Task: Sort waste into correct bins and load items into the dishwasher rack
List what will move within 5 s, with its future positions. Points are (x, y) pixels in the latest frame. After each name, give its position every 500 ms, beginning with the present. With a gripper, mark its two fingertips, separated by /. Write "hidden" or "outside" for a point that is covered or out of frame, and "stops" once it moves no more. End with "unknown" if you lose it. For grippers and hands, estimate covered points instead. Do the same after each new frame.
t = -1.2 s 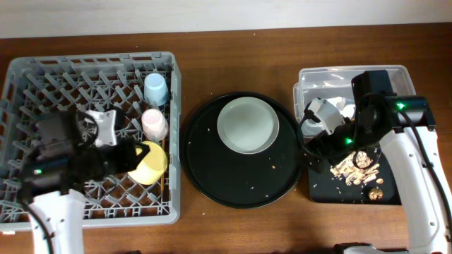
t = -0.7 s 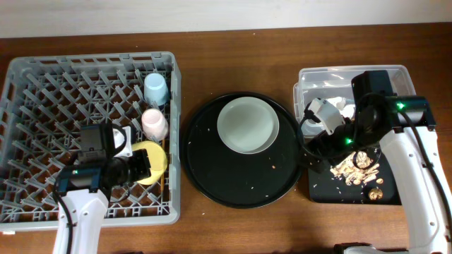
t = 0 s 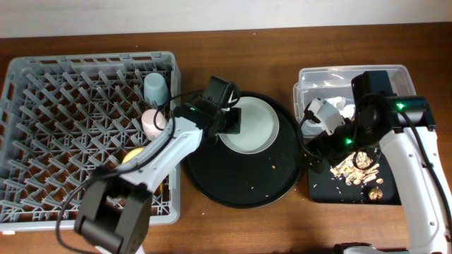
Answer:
pale grey plate: (248, 125) (253, 126) (153, 97) (103, 76) (98, 77) (108, 66) hidden (138, 83) stops
robot's left gripper: (225, 119)/(241, 120) (223, 128)/(225, 128) (108, 70)/(108, 70) (87, 68)/(87, 68) (84, 67)/(84, 67) (98, 59)/(98, 59) (76, 59)/(108, 71) (122, 84)/(163, 82) (126, 99)/(165, 96) stops
robot's right gripper: (298, 161)/(322, 142) (298, 161)/(322, 142) (298, 161)/(322, 142) (298, 161)/(322, 142) (298, 161)/(322, 143) (298, 161)/(322, 143) (298, 161)/(322, 143) (298, 161)/(322, 142) (329, 180)/(368, 150) (314, 154)/(359, 139) (314, 156)/(351, 150)

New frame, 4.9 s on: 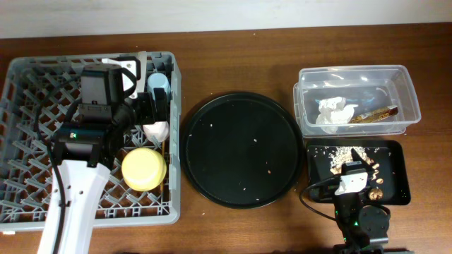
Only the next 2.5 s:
robot's left gripper: (126, 98)/(165, 96) (126, 98)/(165, 96) (77, 156)/(129, 154) (95, 150)/(140, 152) (112, 163)/(150, 159) (112, 163)/(150, 159)

